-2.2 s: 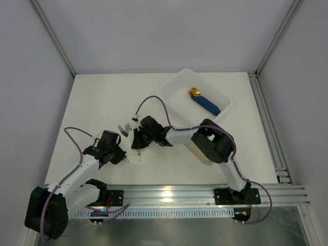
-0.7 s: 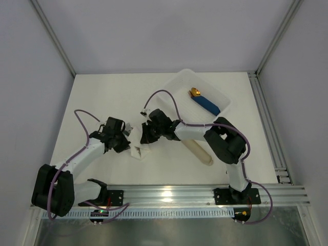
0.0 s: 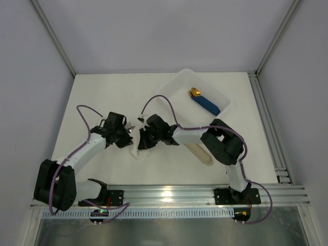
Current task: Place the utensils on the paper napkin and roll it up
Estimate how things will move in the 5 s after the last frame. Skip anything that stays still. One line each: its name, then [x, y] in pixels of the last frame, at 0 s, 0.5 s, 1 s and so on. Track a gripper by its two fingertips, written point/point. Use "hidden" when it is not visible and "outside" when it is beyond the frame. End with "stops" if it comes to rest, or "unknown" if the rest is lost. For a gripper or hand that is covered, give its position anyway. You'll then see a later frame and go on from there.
white napkin roll with silver cutlery: [134, 140] [134, 140] [135, 140] [136, 139] [137, 136] [138, 136] stops
robot's left gripper: [132, 143]/[132, 143] [138, 141]/[138, 141] [138, 141]/[138, 141] [139, 139]/[139, 139] [144, 137]/[144, 137] [146, 137]/[146, 137] [146, 137]/[146, 137] stops
robot's right gripper: [139, 149]/[139, 149] [138, 149]/[138, 149] [143, 142]/[143, 142] [149, 144]/[149, 144] [147, 143]/[147, 143] [152, 145]/[153, 145] [142, 151]/[150, 147] [142, 150]/[148, 146] [143, 149]/[147, 147] [148, 150]/[148, 150] [148, 150]/[148, 150]

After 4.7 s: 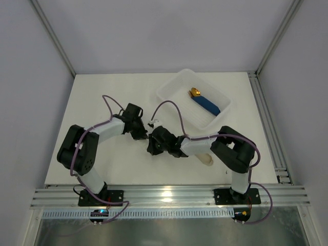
robot's left gripper: [148, 138]/[148, 138] [149, 137]/[149, 137] [149, 137]/[149, 137] [150, 136]/[150, 136] [150, 135]/[150, 135] [149, 132]/[149, 132] [151, 131]/[151, 131] [152, 130]/[152, 130] [152, 128]/[155, 127] [145, 121]/[154, 117] [127, 141]/[142, 133]
robot's right gripper: [148, 150]/[148, 150] [148, 150]/[148, 150] [149, 146]/[156, 144] [150, 143]/[159, 140] [147, 144]/[156, 141] [146, 142]/[154, 140] [149, 139]/[155, 138] [151, 139]/[152, 139] [151, 138]/[152, 138] [151, 139]/[152, 139] [150, 141]/[151, 141]

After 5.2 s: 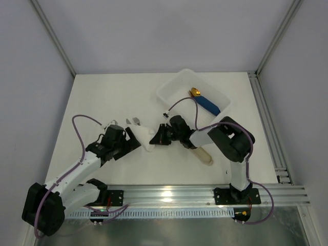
robot's left gripper: [126, 153]/[140, 144] [133, 151]/[145, 142] [140, 149]/[149, 138] [144, 144]/[151, 133] [144, 143]/[151, 132] [141, 145]/[147, 136] [143, 141]/[148, 134] [143, 141]/[146, 137] [145, 140]/[145, 139] [142, 140]/[143, 139] [142, 135]/[143, 135]
robot's right gripper: [150, 143]/[151, 143] [149, 144]/[149, 144] [148, 143]/[148, 144] [147, 143]/[147, 143] [147, 143]/[147, 143] [147, 143]/[147, 143] [147, 143]/[147, 144] [147, 144]/[147, 144] [147, 145]/[147, 145] [148, 145]/[153, 146] [154, 143]/[160, 141]

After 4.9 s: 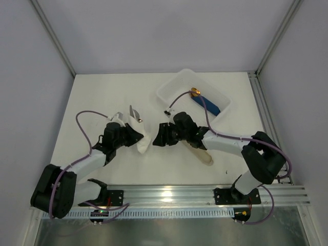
robot's right gripper: [153, 143]/[160, 142] [150, 143]/[156, 139] [143, 149]/[149, 144] [146, 150]/[153, 146] [152, 148]/[158, 142] [142, 152]/[149, 145] [139, 150]/[145, 144] [138, 147]/[144, 141] [139, 144]/[145, 137] [136, 145]/[141, 139] [136, 145]/[140, 140]

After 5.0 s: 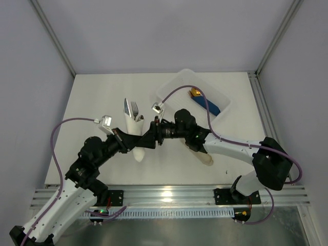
white napkin roll with silver cutlery: [135, 131] [134, 128] [136, 128] [135, 128] [135, 130] [135, 132] [133, 132] [132, 131] [132, 131] [132, 133] [131, 137]
robot's right gripper: [136, 145]/[140, 139] [136, 144]/[139, 139] [135, 151]/[136, 145] [134, 151]/[134, 147] [134, 153]/[134, 149] [135, 154]/[135, 151] [136, 156]/[135, 151] [133, 152]/[133, 152] [133, 152]/[133, 152] [133, 154]/[133, 154] [134, 158]/[134, 157]

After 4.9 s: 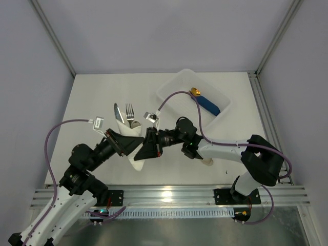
white napkin roll with silver cutlery: [131, 137] [130, 137] [130, 137] [130, 138] [132, 137] [136, 129] [158, 103] [178, 88] [189, 95] [192, 104] [192, 105]
robot's left gripper: [140, 136]/[144, 137] [142, 137]/[144, 138] [143, 139]/[144, 139] [143, 139]/[144, 139] [142, 138]/[143, 138] [146, 131]/[147, 131] [161, 107]/[162, 107] [186, 85]/[187, 84] [193, 97]/[193, 96] [195, 104]/[196, 103] [196, 106]/[197, 105]
robot's right gripper: [134, 158]/[133, 157] [134, 158]/[133, 157] [133, 157]/[133, 157] [134, 157]/[134, 157] [141, 159]/[142, 150] [169, 144]/[180, 139] [191, 133]/[206, 134] [216, 120]/[232, 127] [222, 121]/[237, 130] stops

